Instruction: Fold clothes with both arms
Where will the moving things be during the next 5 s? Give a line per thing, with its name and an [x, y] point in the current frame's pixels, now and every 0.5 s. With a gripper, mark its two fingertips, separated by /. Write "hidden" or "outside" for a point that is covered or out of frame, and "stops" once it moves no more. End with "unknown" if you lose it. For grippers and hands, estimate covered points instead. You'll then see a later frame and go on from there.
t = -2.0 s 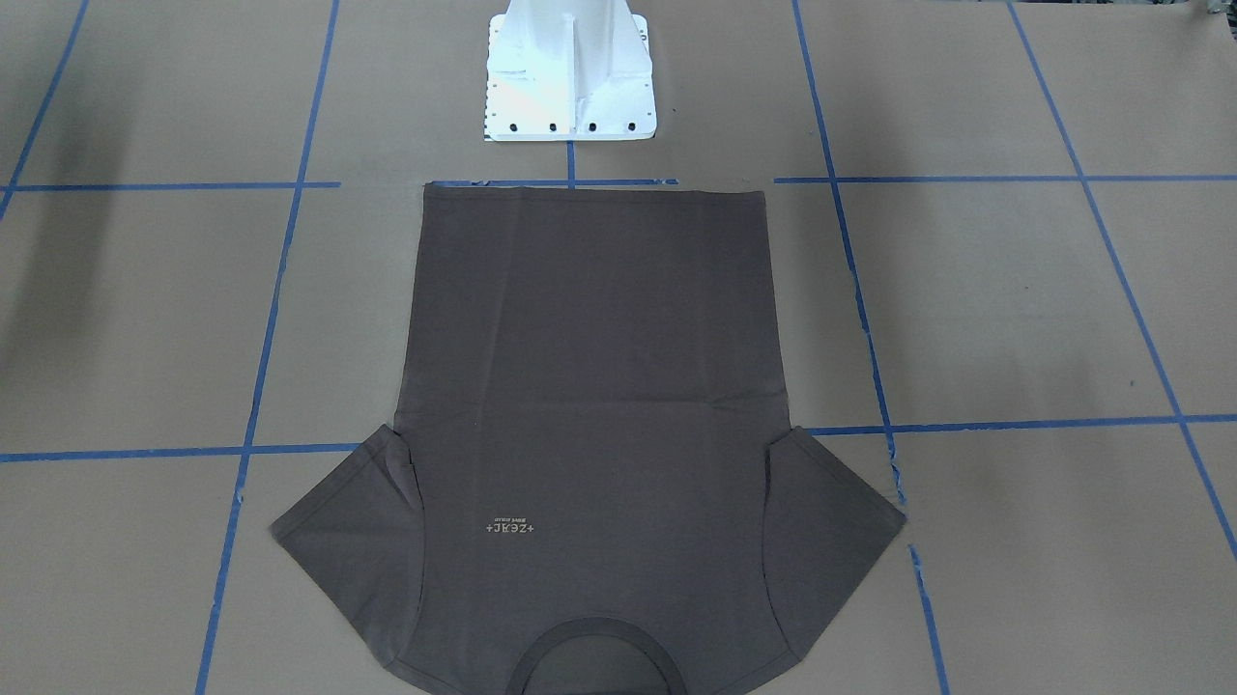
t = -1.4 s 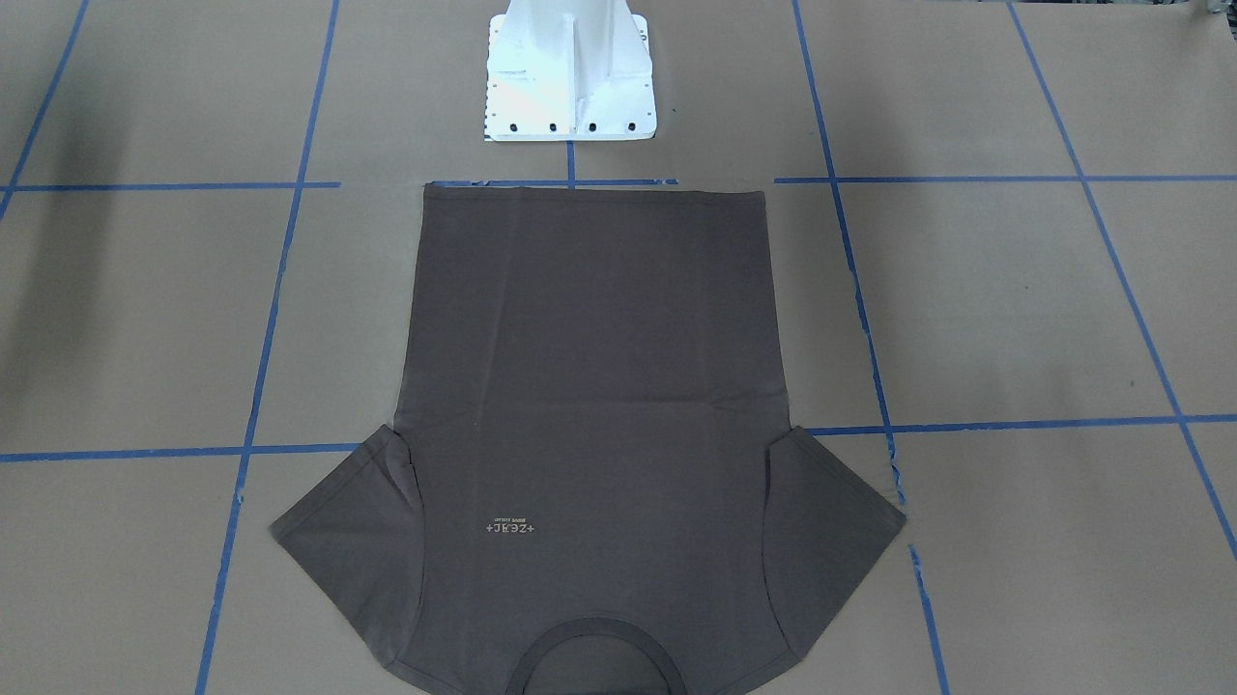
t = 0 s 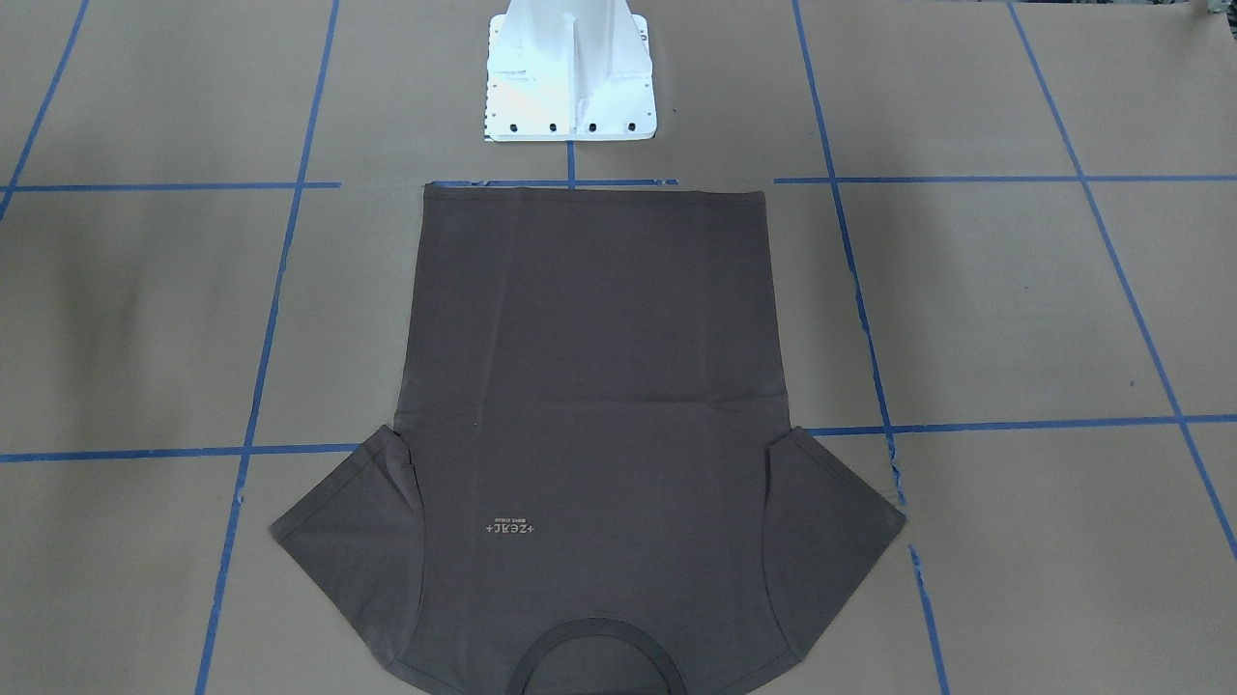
robot's right gripper: outside [299, 458]/[227, 472] [344, 497]/[291, 504] [325, 513]/[275, 520] [314, 520]/[264, 527] [309, 524]/[261, 530] [307, 527]/[266, 532] [304, 535]/[302, 535] [390, 536]/[389, 536] [465, 522]/[463, 522] [492, 521]/[460, 521]

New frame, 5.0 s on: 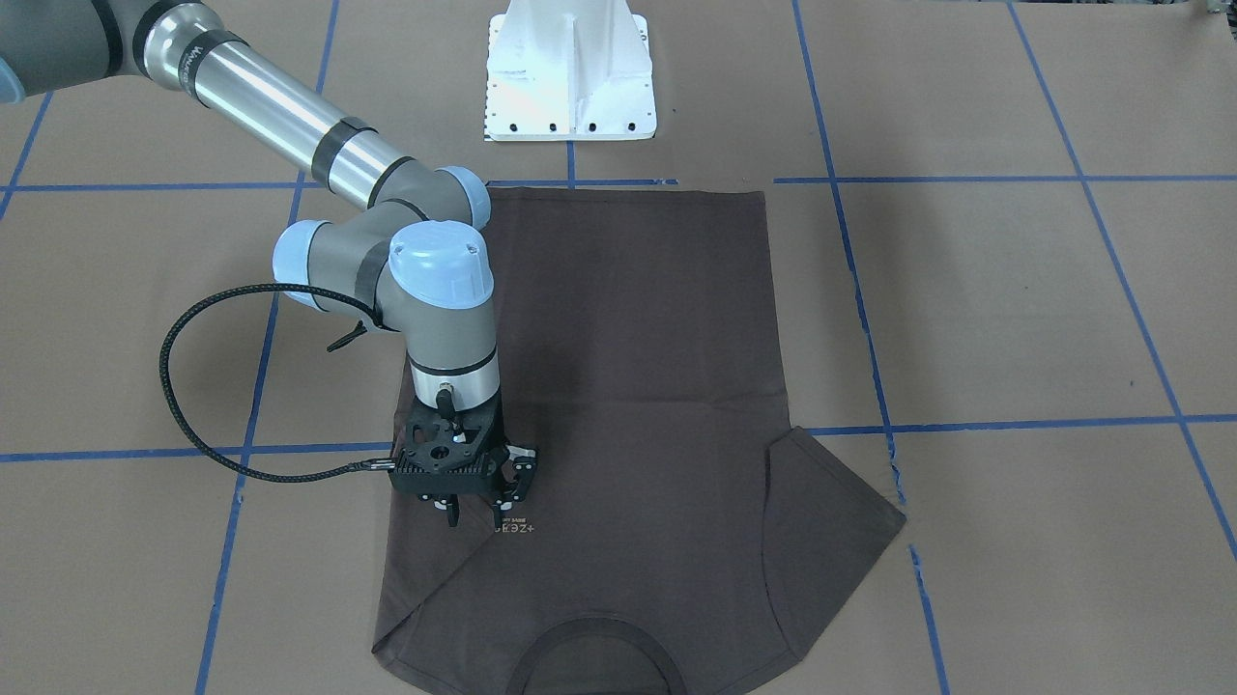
robot's left gripper: outside outside outside/[1178, 331] [1074, 447]/[1011, 438] [975, 499]/[922, 500] [931, 509]/[883, 507] [923, 516]/[878, 513] [922, 518]/[878, 515] [916, 516]/[875, 513] [912, 516]/[876, 513] [891, 517]/[890, 517]
robot's right gripper: [495, 521]/[460, 521] [479, 510]/[391, 518] [285, 480]/[183, 504] [166, 456]/[62, 489] [155, 453]/[52, 484] stops

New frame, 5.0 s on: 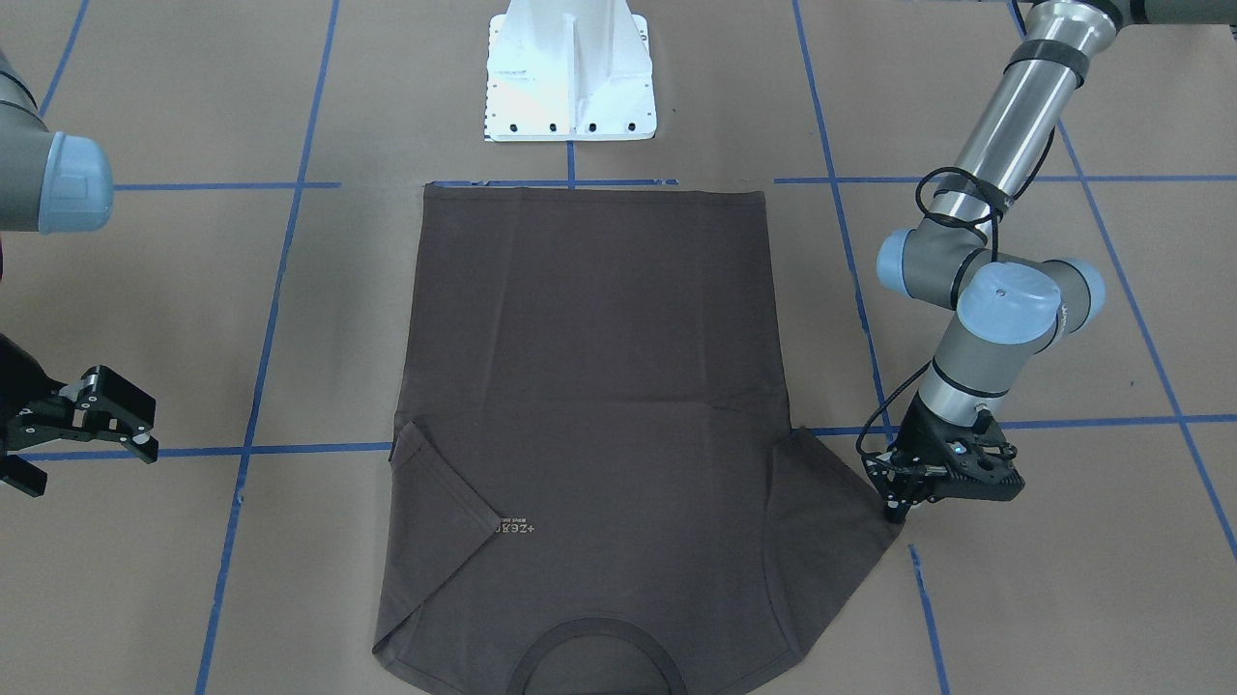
robot's left gripper: [890, 518]/[889, 518] [871, 526]/[870, 526] [817, 529]/[816, 529] [760, 513]/[759, 513] [737, 503]/[735, 503] [754, 486]/[706, 486] [776, 416]/[705, 408] [760, 289]/[699, 277] [752, 191]/[714, 190] [755, 184]/[734, 186] [763, 188]/[742, 191]
robot's right gripper: [153, 455]/[50, 486] [153, 455]/[50, 486] [153, 455]/[50, 486] [153, 455]/[50, 486] [154, 455]/[51, 485] [192, 441]/[93, 469] [371, 323]/[289, 340] [450, 190]/[383, 197] [450, 140]/[395, 148] stops

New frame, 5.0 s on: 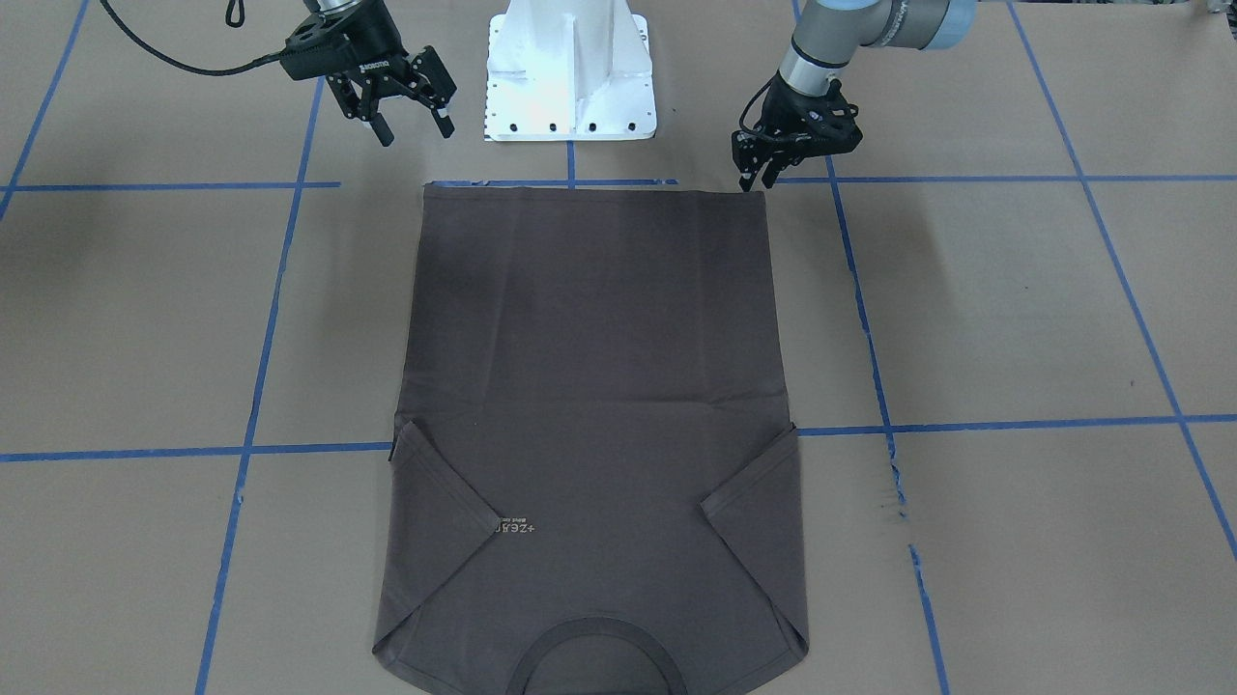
robot's right gripper: [448, 137]/[393, 145] [449, 137]/[393, 145] [448, 137]/[393, 145] [447, 140]/[392, 148] [448, 140]/[392, 148] [447, 141]/[392, 149] [447, 141]/[391, 149] [450, 146]/[399, 150] [467, 164]/[422, 158] [467, 167]/[424, 160] [457, 186]/[419, 178]

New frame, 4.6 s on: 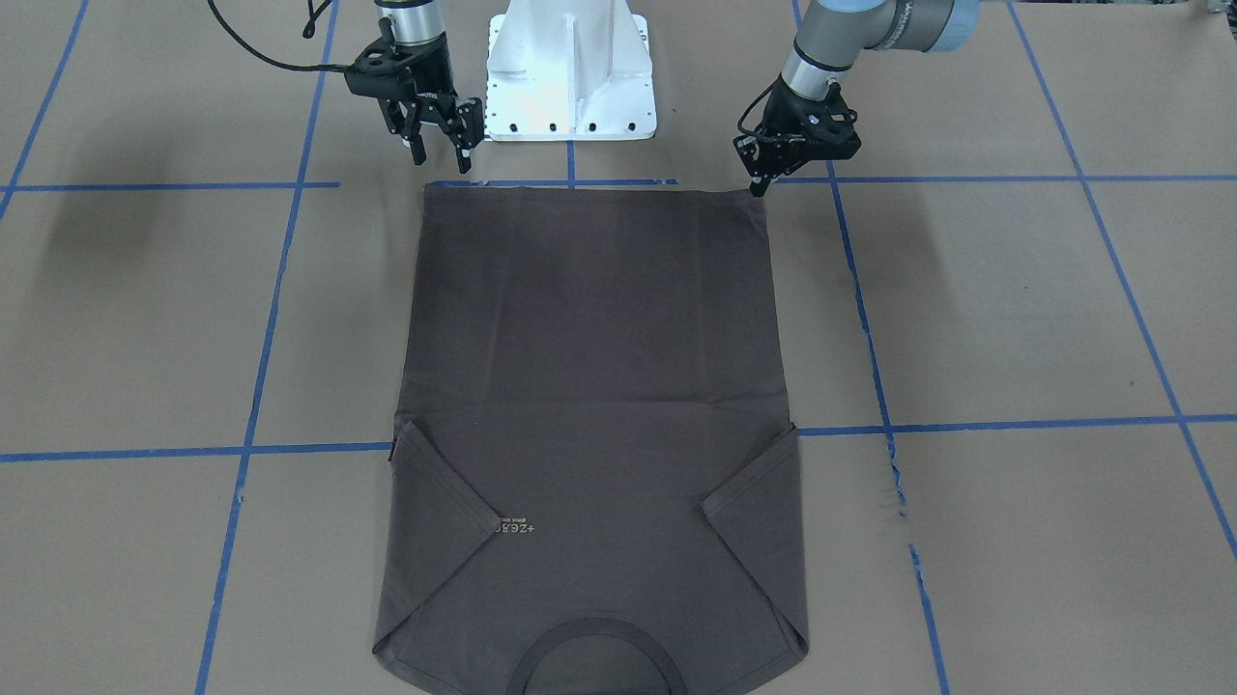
dark brown T-shirt: [593, 456] [593, 456] [593, 444] [593, 424] [593, 405] [593, 365] [592, 305] [598, 336] [606, 379] [609, 394] [609, 398]
robot's left gripper: [754, 197]/[754, 197] [755, 197]/[754, 197] [754, 196]/[754, 196] [753, 194]/[752, 194] [746, 168]/[746, 168] [752, 28]/[752, 28] [758, 43]/[758, 43] [794, 133]/[793, 133] [816, 248]/[815, 248] [846, 364]/[845, 364] [846, 430]/[845, 430]
robot's right gripper: [465, 172]/[423, 164] [456, 188]/[417, 180] [453, 194]/[420, 187] [439, 194]/[437, 194] [438, 170]/[436, 170] [392, 60]/[390, 60] [401, 66]/[400, 66] [395, 161]/[394, 160] [397, 291]/[395, 291] [418, 387]/[416, 386] [421, 444]/[420, 443]

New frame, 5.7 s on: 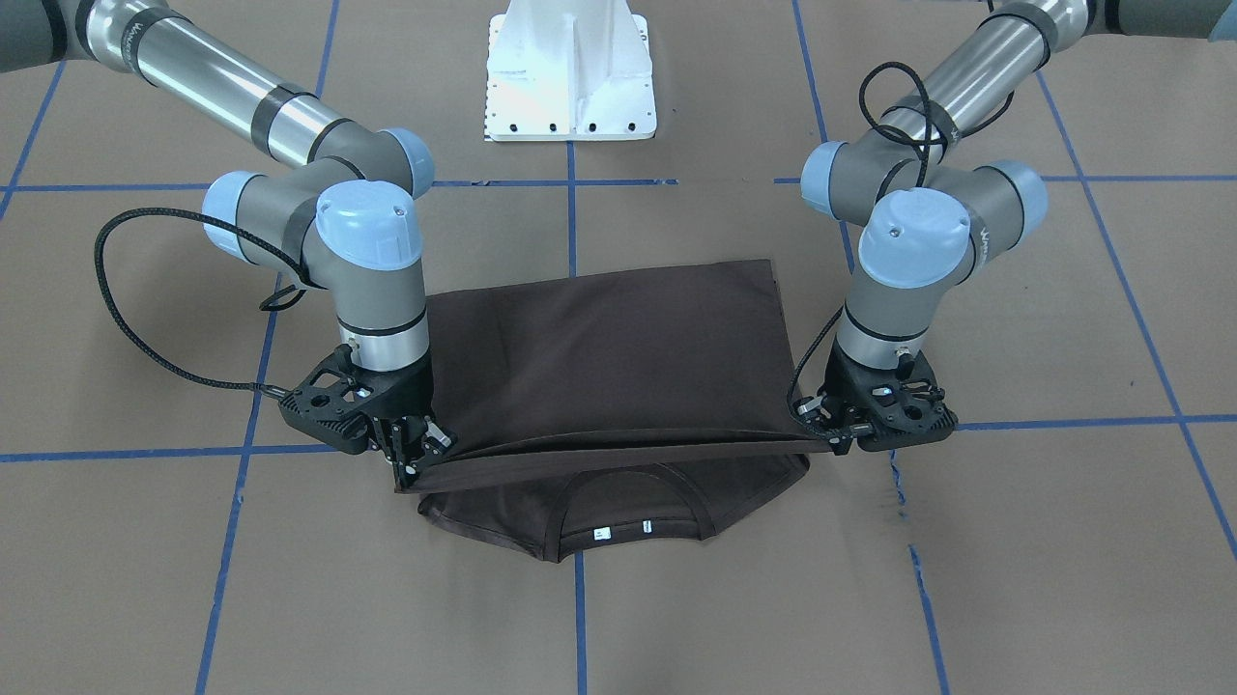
dark brown T-shirt: [609, 404] [607, 404] [605, 405] [605, 405] [605, 405] [605, 405] [629, 408] [653, 411] [686, 426] [730, 454] [774, 482]
robot's left gripper: [837, 450]/[836, 450] [840, 448]/[829, 450] [865, 410]/[804, 410] [827, 312]/[767, 313] [780, 287]/[755, 289] [770, 279]/[746, 281] [759, 281]/[758, 281] [797, 301]/[796, 301] [922, 411]/[921, 411] [998, 560]/[996, 560] [1039, 607]/[1003, 610]
robot's right gripper: [409, 481]/[407, 480] [405, 489]/[395, 485] [428, 485]/[368, 472] [435, 476]/[359, 463] [434, 476]/[358, 463] [432, 476]/[357, 463] [431, 476]/[355, 463] [431, 476]/[355, 463] [432, 476]/[356, 463] [433, 475]/[357, 462] [454, 470]/[378, 457]

